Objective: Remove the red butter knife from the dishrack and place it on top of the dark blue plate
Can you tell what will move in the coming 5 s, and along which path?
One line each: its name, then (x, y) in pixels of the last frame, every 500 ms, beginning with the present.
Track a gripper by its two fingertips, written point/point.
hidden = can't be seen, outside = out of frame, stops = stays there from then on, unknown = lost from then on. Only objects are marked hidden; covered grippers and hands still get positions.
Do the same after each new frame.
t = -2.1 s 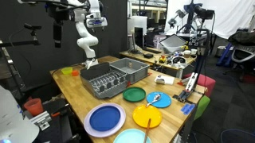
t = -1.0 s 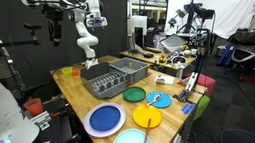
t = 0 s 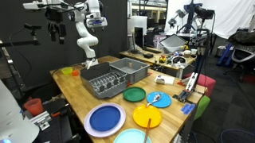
gripper: (63, 43)/(55, 41) (70, 42)/(61, 40) (80, 44)/(71, 44) (83, 44)/(74, 43) (84, 43)/(74, 42) (89, 47)/(80, 47) (93, 52)/(84, 51) (94, 57)/(85, 56) (94, 60)/(85, 59) (94, 61)/(86, 60) (95, 63)/(87, 62)

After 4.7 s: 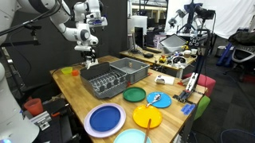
red-handled butter knife: (88, 68) (88, 68) (88, 68) (88, 68) (88, 68) (89, 68) (89, 67) (90, 66) (92, 63) (93, 60) (97, 57)
gripper: (94, 62)/(86, 61) (96, 63)/(88, 63) (97, 63)/(89, 63) (95, 64)/(91, 64) (95, 64)/(91, 63) (94, 64)/(92, 64) (93, 63)/(92, 63) (94, 62)/(94, 62) (96, 57)/(96, 56) (96, 52)/(96, 52) (99, 47)/(99, 47)

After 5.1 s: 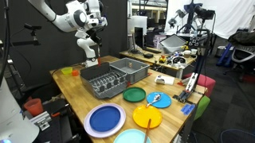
red-handled butter knife: (99, 56) (105, 55) (100, 62) (96, 66) (93, 69) (93, 77) (95, 85) (96, 94) (98, 98) stops
gripper: (101, 46)/(101, 46) (106, 42)/(105, 42) (103, 49)/(103, 49) (97, 56)/(97, 56) (97, 56)/(97, 56) (98, 60)/(98, 60) (103, 70)/(103, 70) (105, 78)/(105, 78) (108, 83)/(109, 83) stops

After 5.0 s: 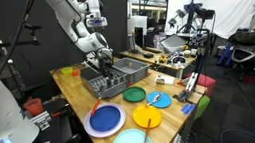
red-handled butter knife: (99, 99) (97, 110) (96, 116) (94, 115) (94, 115) (97, 115) (99, 115) (100, 120) stops
gripper: (110, 84)/(110, 84) (110, 96)/(110, 96) (111, 106)/(112, 106) (110, 108)/(110, 108) (111, 111)/(111, 111) (112, 112)/(112, 112) (115, 111)/(115, 111) (115, 111)/(116, 113) (118, 104)/(120, 110) (119, 97)/(124, 103) (114, 95)/(122, 101)

